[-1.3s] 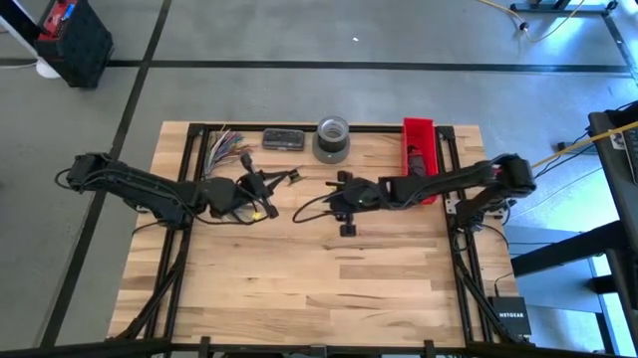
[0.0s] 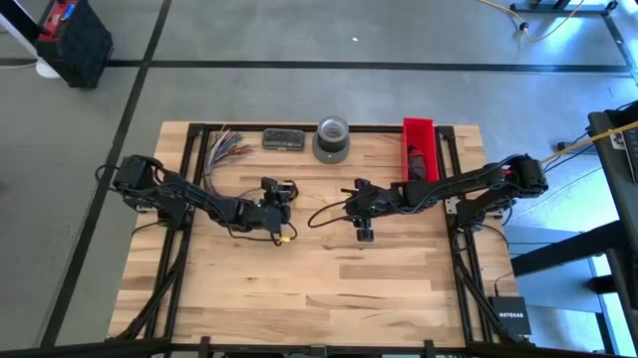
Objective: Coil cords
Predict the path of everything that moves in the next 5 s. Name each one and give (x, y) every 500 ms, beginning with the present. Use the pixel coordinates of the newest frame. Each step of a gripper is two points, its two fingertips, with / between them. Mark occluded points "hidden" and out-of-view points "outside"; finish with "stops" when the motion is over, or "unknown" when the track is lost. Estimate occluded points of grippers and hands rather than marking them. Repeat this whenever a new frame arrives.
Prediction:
robot's left gripper: (288, 195)/(288, 198) (289, 209)/(289, 216) (275, 217)/(275, 222) (262, 207)/(262, 210) (251, 203)/(251, 206) (249, 207)/(249, 211) (246, 208)/(246, 211) (246, 208)/(246, 211) (247, 209)/(246, 212) (247, 204)/(247, 207) (247, 204)/(247, 207)
robot's right gripper: (343, 219)/(343, 210) (343, 220)/(343, 210) (361, 200)/(362, 189) (383, 190)/(385, 180) (391, 185)/(394, 176) (390, 191)/(392, 182) (391, 191)/(393, 181) (397, 190)/(400, 181) (394, 204)/(395, 194) stops

